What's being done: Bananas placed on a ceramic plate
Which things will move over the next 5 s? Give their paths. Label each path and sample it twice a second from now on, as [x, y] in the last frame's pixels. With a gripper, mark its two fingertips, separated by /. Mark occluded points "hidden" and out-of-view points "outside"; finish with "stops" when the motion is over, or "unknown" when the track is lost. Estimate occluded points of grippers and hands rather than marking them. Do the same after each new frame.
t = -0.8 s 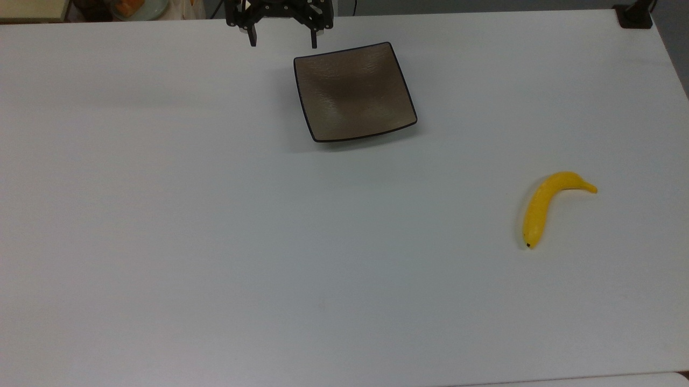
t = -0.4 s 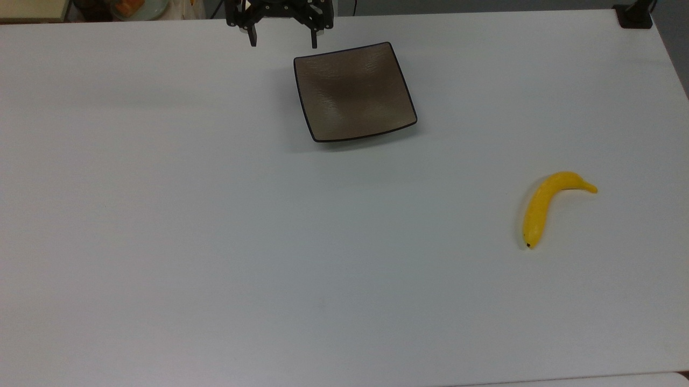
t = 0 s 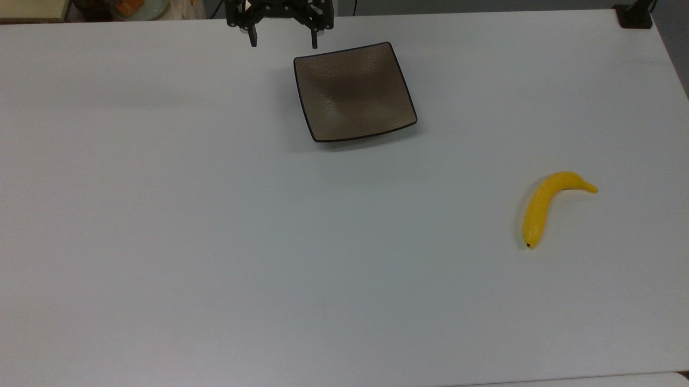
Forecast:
yellow banana: [547, 199] [547, 199] [547, 199] [547, 199] [547, 199] [547, 199] [547, 199] [547, 199] [546, 198] [544, 199] [529, 188]
gripper: [259, 45]/[313, 46] [260, 50]/[315, 51] [268, 55]/[322, 56] [295, 90]/[348, 98] [374, 141]/[424, 155] [457, 162]/[506, 178] [497, 175]/[545, 190] [523, 176]/[570, 190] [529, 183]/[567, 194] [536, 193]/[550, 198] [528, 188]/[544, 192]

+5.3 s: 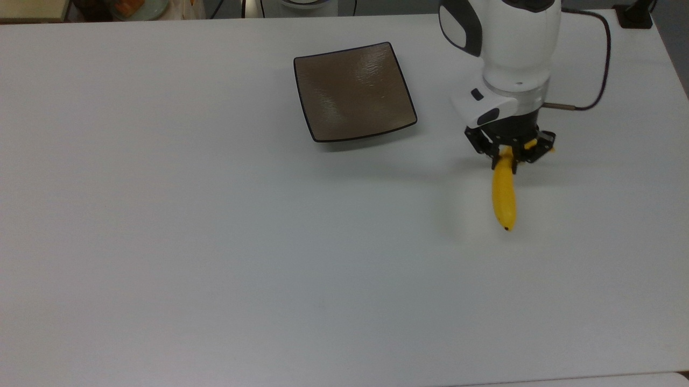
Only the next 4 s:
yellow banana: [509, 172] [456, 112] [404, 56] [368, 61] [333, 87] [343, 84] stops
gripper: [500, 166]/[516, 169] [446, 104]/[462, 105] [388, 48]/[404, 48] [351, 55]/[373, 54] [339, 54]/[387, 52] [332, 71]/[383, 69] [291, 81]/[345, 83] [276, 72]/[330, 73] [274, 63]/[328, 63]

